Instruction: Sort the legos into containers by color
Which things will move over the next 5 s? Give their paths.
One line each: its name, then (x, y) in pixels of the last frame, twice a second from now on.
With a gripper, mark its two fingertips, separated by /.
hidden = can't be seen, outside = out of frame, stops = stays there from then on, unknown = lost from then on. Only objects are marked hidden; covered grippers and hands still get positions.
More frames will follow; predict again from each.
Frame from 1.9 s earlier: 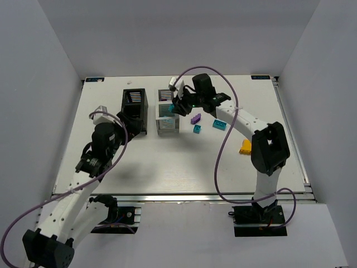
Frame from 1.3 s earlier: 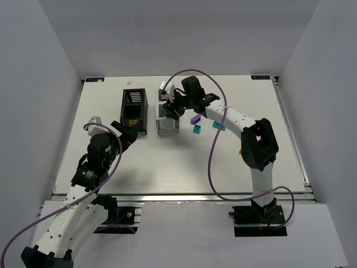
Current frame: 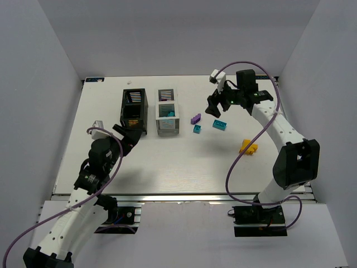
long teal brick: (219, 125) (219, 125) (219, 125) (219, 125) (219, 125) (218, 125) (207, 116) (185, 107) (165, 106) (165, 114) (166, 114)
robot's left gripper: (131, 140)/(141, 130) (132, 139)/(142, 129) (133, 139)/(143, 129) (134, 139)/(144, 129) (134, 139)/(143, 129) (133, 139)/(143, 129) (133, 137)/(141, 130) (133, 137)/(138, 132) (131, 139)/(137, 133) (138, 137)/(145, 131) (184, 114)/(187, 113)
robot's right gripper: (205, 111)/(213, 99) (211, 121)/(219, 111) (212, 126)/(219, 117) (213, 126)/(220, 117) (216, 128)/(222, 120) (218, 128)/(221, 124) (210, 118)/(213, 114) (172, 112)/(174, 107) (162, 110)/(165, 106) (161, 112)/(167, 101) (221, 92)/(222, 92)

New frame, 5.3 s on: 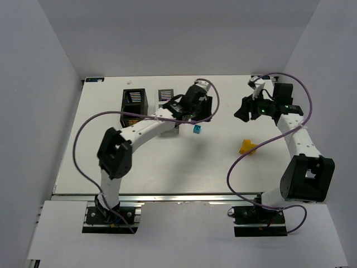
robot's left gripper: (201, 115)/(211, 116) (196, 121)/(207, 125) (193, 124)/(204, 128) (193, 126)/(200, 128) (194, 125)/(200, 127) (184, 97)/(192, 97) (166, 102)/(173, 101) (162, 106)/(173, 105) (155, 108)/(172, 107) (140, 120)/(157, 114) (145, 139)/(159, 131)
robot's right gripper: (234, 114)/(242, 109) (239, 117)/(248, 111) (238, 118)/(247, 112) (238, 118)/(247, 113) (239, 119)/(245, 115) (236, 121)/(237, 120) (226, 124)/(230, 121) (226, 126)/(231, 122) (225, 128)/(232, 119) (240, 140)/(247, 126) (252, 153)/(256, 138)

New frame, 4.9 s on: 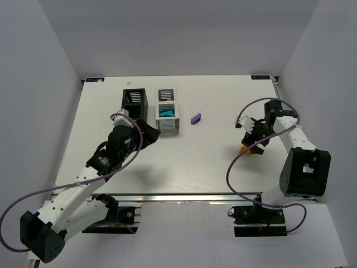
small yellow brick: hidden (254, 147) (254, 147) hidden (234, 140) (216, 140) (200, 144) (198, 147) (196, 148) stops
rectangular yellow brick: (246, 146) (246, 146) (246, 146) (245, 146) (238, 144) (220, 143) (205, 146) (203, 148) (201, 149) (202, 149) (199, 150)
narrow yellow brick: (245, 151) (245, 151) (245, 151) (244, 150) (238, 148) (220, 148) (205, 152) (202, 152) (201, 153) (201, 153) (197, 156)
robot's left gripper: (144, 138)/(159, 131) (146, 138)/(159, 131) (149, 138)/(161, 130) (155, 135)/(166, 127) (163, 136)/(172, 128) (179, 139)/(187, 131) (190, 145)/(199, 139) (194, 146)/(201, 141) (197, 145)/(200, 142) (198, 145)/(201, 143) (192, 148)/(196, 146)
robot's right gripper: (252, 152)/(257, 138) (248, 155)/(254, 142) (246, 154)/(252, 142) (246, 152)/(250, 144) (241, 151)/(243, 143) (221, 150)/(219, 140) (209, 152)/(206, 142) (206, 153)/(203, 142) (204, 153)/(201, 142) (206, 157)/(201, 140) (206, 155)/(204, 137)

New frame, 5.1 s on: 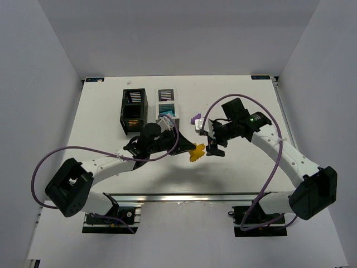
small yellow brick: (194, 147) (183, 134) (181, 126) (182, 125) (183, 125) (172, 118) (147, 101) (140, 105) (136, 111) (133, 117) hidden
rectangular yellow brick: (199, 150) (188, 137) (189, 127) (189, 126) (190, 127) (189, 130) (189, 128) (190, 127) (193, 127) (193, 126) (190, 127)
narrow yellow brick: (196, 156) (186, 144) (187, 136) (188, 135) (189, 136) (190, 139) (189, 136) (191, 135) (193, 134) (194, 133) (191, 134)
robot's left gripper: (192, 148)/(196, 147) (180, 135)/(185, 135) (180, 127)/(184, 127) (181, 125)/(184, 126) (182, 125)/(185, 126) (171, 118)/(174, 119) (145, 105)/(150, 102) (131, 108)/(137, 104) (129, 113)/(138, 108) (125, 112)/(140, 103) (138, 122)/(149, 117)
robot's right gripper: (206, 154)/(204, 136) (197, 146)/(198, 131) (190, 140)/(189, 133) (188, 133)/(186, 129) (189, 132)/(187, 130) (190, 136)/(188, 134) (189, 133)/(188, 130) (192, 133)/(193, 128) (193, 133)/(194, 128) (194, 132)/(195, 127) (190, 133)/(190, 127)

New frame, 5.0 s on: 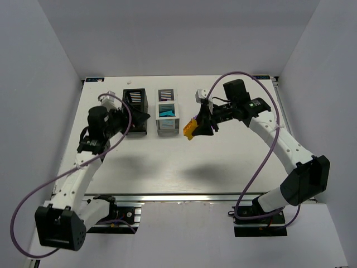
rectangular yellow brick: (190, 127) (184, 134) (181, 134) (181, 134) (180, 135) (180, 136) (181, 134) (181, 134) (169, 126) (155, 116) (135, 104)
narrow yellow brick: (191, 133) (185, 142) (183, 142) (182, 142) (182, 143) (181, 144) (181, 144) (182, 143) (183, 145) stops
robot's left gripper: (137, 121)/(149, 115) (145, 117)/(152, 122) (162, 122)/(169, 127) (167, 125)/(173, 129) (173, 130)/(180, 134) (175, 131)/(181, 136) (176, 132)/(181, 137) (178, 134)/(181, 137) (165, 125)/(168, 127) (152, 115)/(156, 115) (131, 106)/(137, 104)
robot's right gripper: (191, 133)/(191, 127) (184, 140)/(183, 136) (182, 139)/(181, 136) (182, 139)/(181, 136) (181, 141)/(180, 138) (181, 141)/(179, 138) (180, 140)/(179, 137) (181, 140)/(179, 137) (182, 143)/(181, 140) (184, 146)/(183, 143) (185, 145)/(185, 141)

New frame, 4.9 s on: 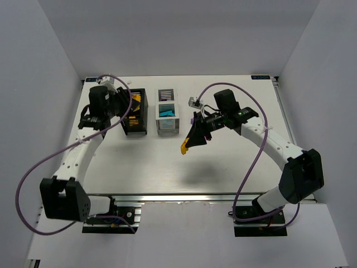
rectangular yellow brick: (136, 102) (133, 110) (133, 115) stops
narrow yellow brick: (185, 146) (186, 145) (185, 142) (179, 130) (161, 115) (143, 108) (131, 106) (130, 110) stops
robot's left gripper: (133, 105)/(139, 103) (128, 110)/(134, 107) (124, 110)/(136, 105) (115, 110)/(132, 103) (109, 134)/(124, 125) (102, 151)/(117, 139) (98, 157)/(112, 143) (99, 157)/(113, 144) (106, 152)/(118, 140) (115, 147)/(124, 138) (116, 147)/(126, 137)
robot's right gripper: (185, 145)/(184, 141) (185, 144)/(185, 140) (185, 143)/(185, 138) (181, 132)/(182, 127) (159, 114)/(161, 108) (142, 104)/(146, 100) (129, 104)/(133, 100) (128, 110)/(138, 98) (155, 101)/(159, 92) (194, 121)/(195, 104) (200, 122)/(196, 110)

